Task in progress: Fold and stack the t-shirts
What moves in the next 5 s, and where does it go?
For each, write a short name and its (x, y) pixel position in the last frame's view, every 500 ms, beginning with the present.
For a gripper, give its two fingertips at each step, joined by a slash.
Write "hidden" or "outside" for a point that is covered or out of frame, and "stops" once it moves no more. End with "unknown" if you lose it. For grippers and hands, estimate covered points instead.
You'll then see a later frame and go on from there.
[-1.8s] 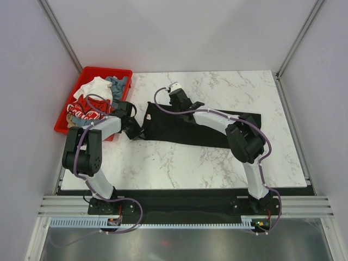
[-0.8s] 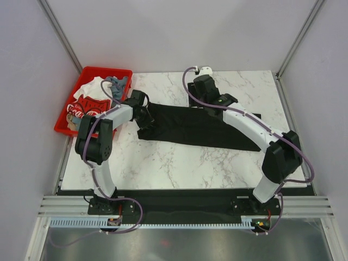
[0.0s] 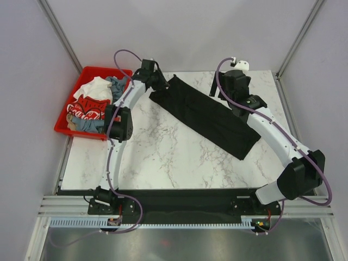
black t-shirt: (206, 117) (206, 117) (206, 117) (206, 117) (207, 120) (196, 134) (194, 135) (193, 136) (191, 133) (185, 123) (185, 123)
robot's left gripper: (167, 88)/(170, 86) (190, 95)/(193, 93) (226, 140)/(230, 141) (231, 149)/(234, 149) (225, 156)/(228, 156) (192, 172)/(195, 172) (164, 141)/(168, 139) (160, 114)/(164, 111) (164, 98)/(165, 98) (164, 92)/(168, 90) (159, 117)/(163, 115)
robot's right gripper: (214, 88)/(233, 90) (227, 88)/(246, 93) (239, 85)/(259, 92) (238, 89)/(258, 95) (236, 89)/(256, 95) (226, 100)/(245, 104) (201, 112)/(212, 113) (194, 97)/(200, 96) (199, 91)/(200, 91) (206, 85)/(207, 86) (206, 106)/(213, 108)

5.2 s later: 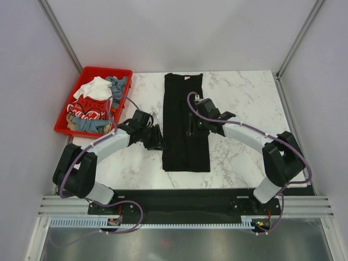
robot's left gripper: (162, 148)/(166, 146) (161, 164)/(165, 163) (161, 165)/(165, 164) (161, 165)/(165, 164) (162, 169)/(167, 168) (164, 168)/(167, 167) (165, 164)/(168, 163) (163, 166)/(168, 165) (163, 168)/(168, 166) (166, 167)/(166, 167) (163, 168)/(166, 167)
robot's right gripper: (188, 134)/(195, 134) (182, 154)/(188, 153) (183, 159)/(189, 158) (185, 161)/(185, 161) (187, 164)/(187, 164) (188, 159)/(188, 159) (188, 164)/(188, 164) (187, 164)/(188, 164) (199, 157)/(203, 157) (210, 169)/(213, 169) (211, 171)/(211, 171)

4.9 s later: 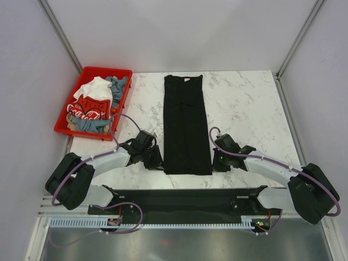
black t-shirt: (186, 126) (186, 127) (186, 127) (186, 127) (186, 125) (185, 117) (185, 109) (184, 107) stops
robot's left gripper: (163, 168)/(166, 168) (162, 169)/(166, 167) (165, 170)/(167, 170) (166, 172)/(166, 172) (169, 165)/(169, 165) (169, 138)/(169, 138) (169, 113)/(169, 113) (167, 106)/(167, 106) (167, 104)/(167, 104) (157, 104)/(163, 99) (162, 131)/(168, 128)
robot's right gripper: (211, 171)/(211, 171) (209, 172)/(213, 173) (210, 174)/(212, 175) (210, 175)/(210, 175) (206, 165)/(206, 165) (203, 140)/(203, 140) (203, 114)/(203, 114) (203, 106)/(203, 106) (202, 103)/(202, 103) (208, 97)/(214, 98) (207, 125)/(213, 127)

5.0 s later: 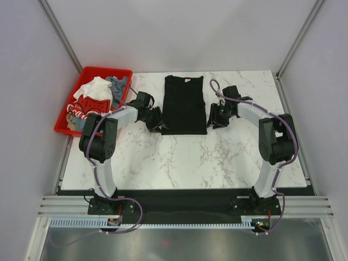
black t-shirt: (184, 105) (184, 109) (182, 115) (182, 116) (182, 116) (182, 116) (182, 116) (182, 116) (182, 116) (182, 116) (183, 126)
robot's left gripper: (162, 131)/(168, 128) (163, 131)/(165, 131) (162, 143)/(165, 142) (159, 144)/(163, 143) (157, 144)/(162, 143) (158, 143)/(163, 141) (157, 150)/(165, 147) (161, 152)/(166, 148) (163, 150)/(166, 147) (164, 149)/(164, 149) (164, 158)/(164, 158)
robot's right gripper: (207, 127)/(213, 128) (206, 134)/(206, 134) (208, 144)/(208, 144) (207, 130)/(208, 130) (202, 112)/(203, 112) (200, 109)/(201, 109) (204, 115)/(210, 116) (208, 142)/(215, 145) (206, 142)/(212, 145) (209, 145)/(209, 145) (211, 152)/(211, 152)

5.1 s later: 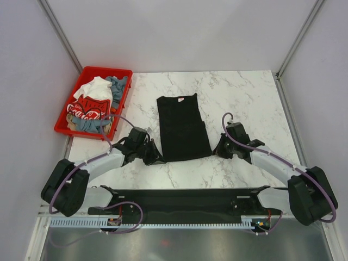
black t-shirt: (183, 129) (182, 126) (181, 117) (180, 111) (178, 107) (177, 105) (177, 105) (177, 105) (177, 109) (179, 117) (181, 124)
robot's left gripper: (165, 161)/(165, 161) (165, 151)/(165, 151) (161, 115)/(161, 115) (158, 98)/(158, 98) (157, 95)/(157, 95) (151, 97)/(155, 94) (155, 111)/(161, 108) (155, 114)/(160, 111) (158, 115)/(159, 114) (158, 131)/(162, 129) (159, 117)/(164, 114)
robot's right gripper: (212, 154)/(212, 154) (212, 145)/(212, 145) (203, 103)/(203, 103) (195, 91)/(195, 91) (194, 87)/(194, 87) (192, 89)/(199, 91) (195, 105)/(203, 105) (195, 112)/(200, 112) (197, 116)/(197, 116) (201, 133)/(203, 133) (200, 119)/(207, 119)

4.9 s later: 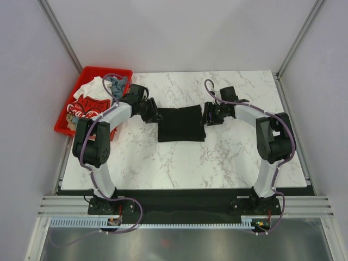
black t-shirt: (181, 124) (181, 123) (182, 121) (182, 120) (182, 120) (182, 121) (182, 122) (182, 121) (182, 121) (199, 115) (224, 105)
robot's left gripper: (159, 121)/(163, 119) (163, 111)/(167, 109) (163, 108)/(167, 106) (159, 105)/(164, 102) (167, 130)/(171, 128) (163, 136)/(167, 135) (165, 130)/(170, 128) (174, 138)/(179, 137) (169, 122)/(173, 120) (157, 124)/(162, 122) (159, 126)/(163, 124)
robot's right gripper: (201, 124)/(207, 124) (198, 110)/(203, 111) (200, 107)/(202, 107) (205, 105)/(206, 105) (184, 126)/(185, 126) (185, 132)/(185, 132) (189, 127)/(191, 127) (199, 110)/(205, 110) (201, 114)/(204, 114) (212, 109)/(212, 109) (244, 99)/(244, 99)

